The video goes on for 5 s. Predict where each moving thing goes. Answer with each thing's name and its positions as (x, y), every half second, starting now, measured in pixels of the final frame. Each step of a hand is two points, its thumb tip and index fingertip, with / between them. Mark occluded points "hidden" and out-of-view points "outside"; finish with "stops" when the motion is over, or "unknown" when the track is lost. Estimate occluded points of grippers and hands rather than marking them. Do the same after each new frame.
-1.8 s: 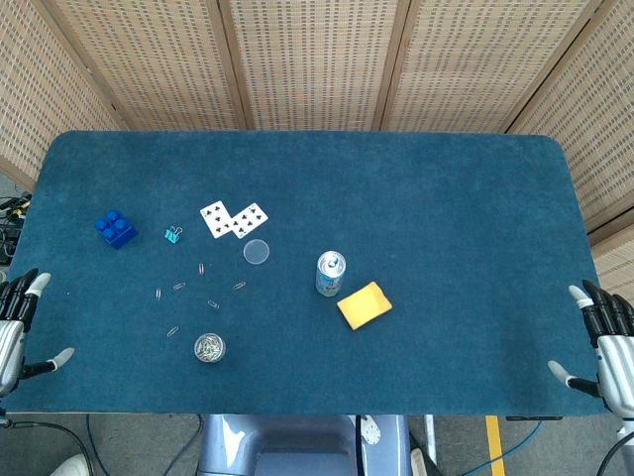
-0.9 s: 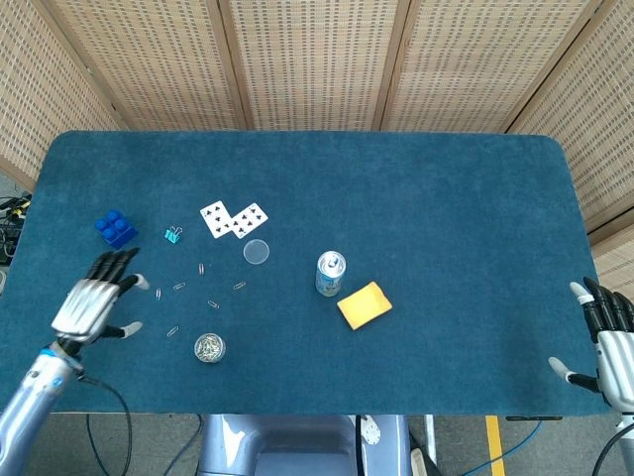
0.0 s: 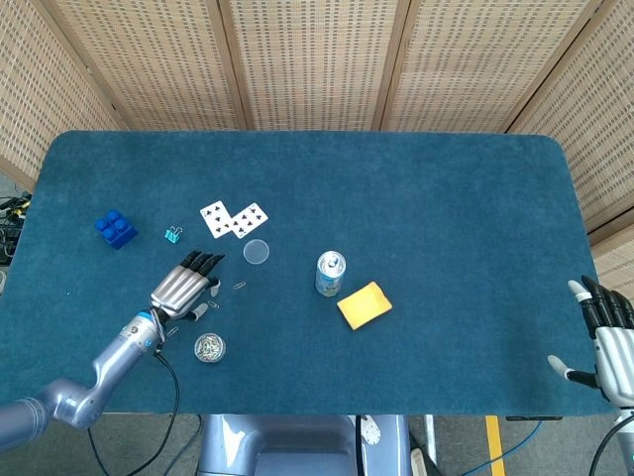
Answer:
silver paper clip: (213, 304) (213, 304) (214, 304) hidden hidden hidden hidden hidden (209, 347) stops
left robot hand: (206, 305)/(213, 295) (210, 308)/(217, 298) (212, 307)/(216, 300) (210, 303)/(212, 298) (207, 298)/(208, 295) (202, 321)/(204, 317) (201, 342)/(203, 338) (200, 354)/(213, 336) (181, 342)/(201, 312) (150, 320)/(158, 301) (151, 302)/(156, 287)

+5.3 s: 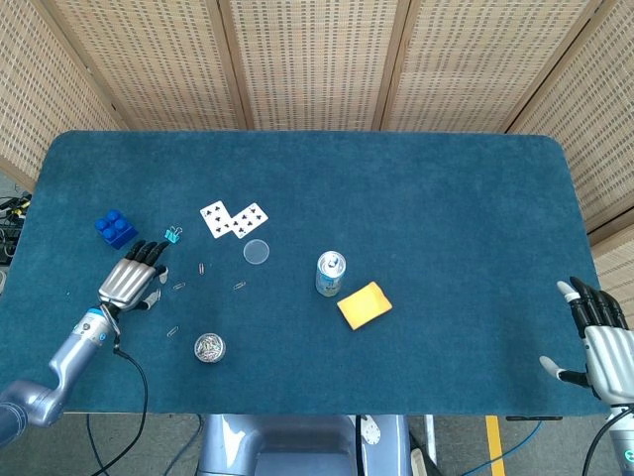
left robot hand: (158, 294)/(162, 281) (149, 297)/(154, 285) (157, 299)/(162, 287) (165, 299)/(171, 288) (156, 297)/(163, 290) (141, 298)/(148, 289) (140, 302)/(146, 287) (146, 303)/(150, 291) (152, 301)/(155, 291) (154, 302)/(156, 294) (154, 302)/(154, 297)

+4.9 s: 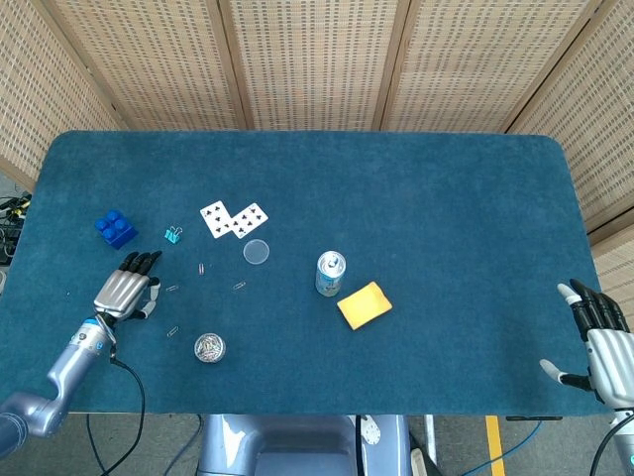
left robot hand: (154, 302)/(154, 297) (157, 300)/(157, 295) (184, 321)/(184, 316) (200, 349)/(200, 344) (199, 343)/(201, 337) (191, 321)/(200, 312) (163, 292)/(175, 287) (154, 283)/(165, 280) (161, 285)/(172, 283) (161, 291)/(171, 290) (159, 294)/(167, 285)

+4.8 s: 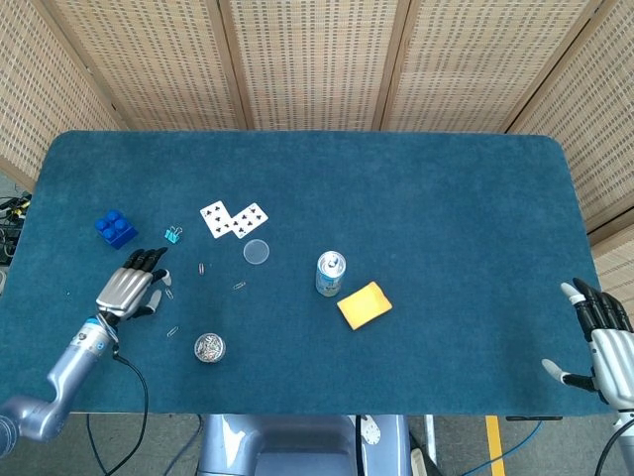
left robot hand: (160, 292)/(168, 284) (158, 299)/(163, 288) (164, 299)/(169, 288) (168, 299)/(173, 289) (169, 298)/(173, 290) (169, 297)/(172, 291) (169, 297)/(171, 292) (169, 294)/(170, 289) (179, 298)/(181, 293) (197, 334)/(200, 329) (200, 349)/(202, 344)

